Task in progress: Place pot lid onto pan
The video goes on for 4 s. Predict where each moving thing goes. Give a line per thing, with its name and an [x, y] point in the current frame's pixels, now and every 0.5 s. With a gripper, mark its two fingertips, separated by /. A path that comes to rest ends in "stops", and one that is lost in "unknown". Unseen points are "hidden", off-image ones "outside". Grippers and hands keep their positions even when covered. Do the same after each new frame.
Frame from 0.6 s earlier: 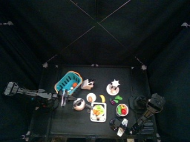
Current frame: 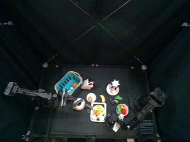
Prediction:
dark transparent pot lid: [110, 119] [106, 116] [102, 114] [98, 111] stops
right gripper: [110, 119]/[109, 120] [106, 116]/[105, 117] [102, 112]/[101, 114] [98, 110]/[98, 112] [98, 110]/[97, 112] [98, 110]/[97, 112] [98, 110]/[97, 112] [99, 109]/[96, 113] [99, 108]/[96, 114]

